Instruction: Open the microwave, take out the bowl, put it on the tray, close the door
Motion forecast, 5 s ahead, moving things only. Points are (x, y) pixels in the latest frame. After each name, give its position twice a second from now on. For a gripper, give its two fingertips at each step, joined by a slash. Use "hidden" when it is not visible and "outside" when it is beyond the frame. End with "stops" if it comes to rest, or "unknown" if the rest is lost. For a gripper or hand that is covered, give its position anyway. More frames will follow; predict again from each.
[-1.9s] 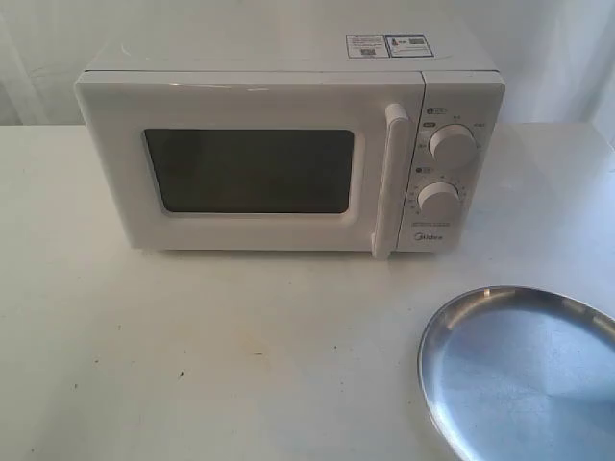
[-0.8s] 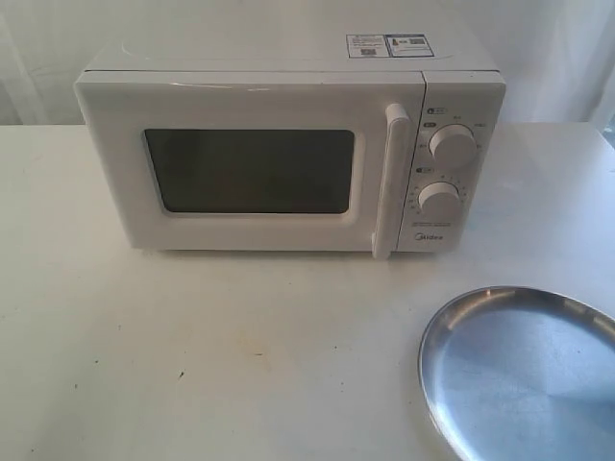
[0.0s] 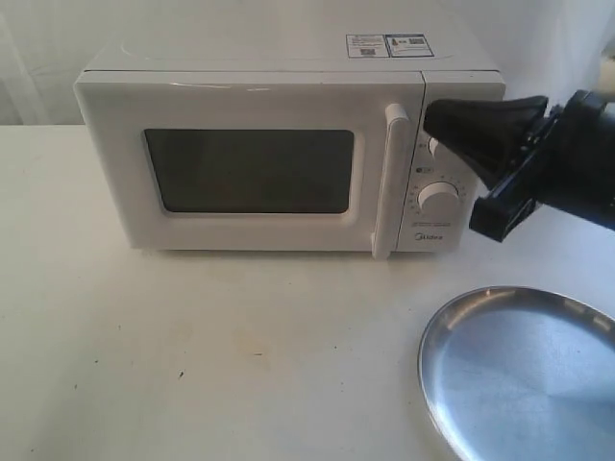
white microwave door: (252, 166) (252, 166) (252, 166) (252, 166) (251, 166) (250, 166) (242, 187) (235, 204) (228, 211) (220, 220) (219, 221)
robot's right gripper: (424, 121)/(424, 121) (420, 206)/(420, 206) (414, 216)/(414, 216) (384, 219)/(404, 195) (370, 189)/(381, 178) (366, 196)/(375, 185) (341, 266)/(342, 250) (365, 257)/(368, 245) (359, 253)/(359, 252) (374, 246)/(374, 246) (441, 163)/(441, 163)

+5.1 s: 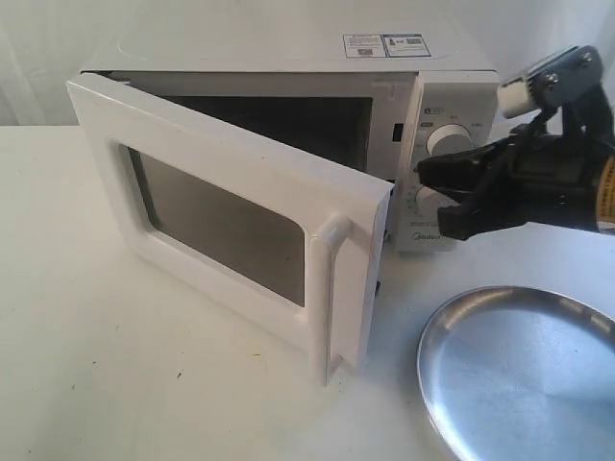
white microwave door: (219, 221) (188, 247) (123, 271) (75, 279) (63, 277) stops
cream bowl: hidden (236, 168) (236, 168) (236, 168) hidden (253, 152) (345, 204) (500, 292) (555, 349) (559, 372) (560, 381)
robot's right gripper: (409, 173)/(409, 173) (345, 237)/(345, 237) (327, 220)/(327, 220) (246, 192)/(248, 189) (202, 223)/(222, 178) (220, 214)/(230, 190) (206, 208)/(208, 205) (449, 316)/(453, 313) (488, 389)/(492, 387) (495, 392)/(511, 385) (382, 312)/(413, 296)

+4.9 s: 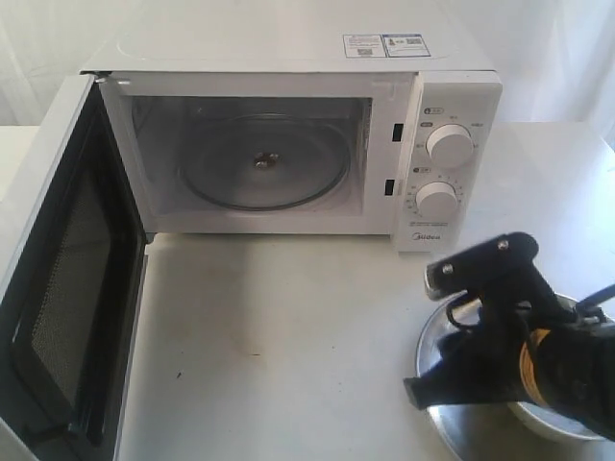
white microwave door: (61, 277) (68, 278) (74, 279) (81, 280) (157, 228) (234, 177) (248, 166) stops
robot's right gripper: (428, 346)/(465, 329) (195, 108)/(195, 108) outside outside (314, 71)/(314, 71) (301, 83)/(301, 83) (290, 43)/(290, 42) outside outside outside outside

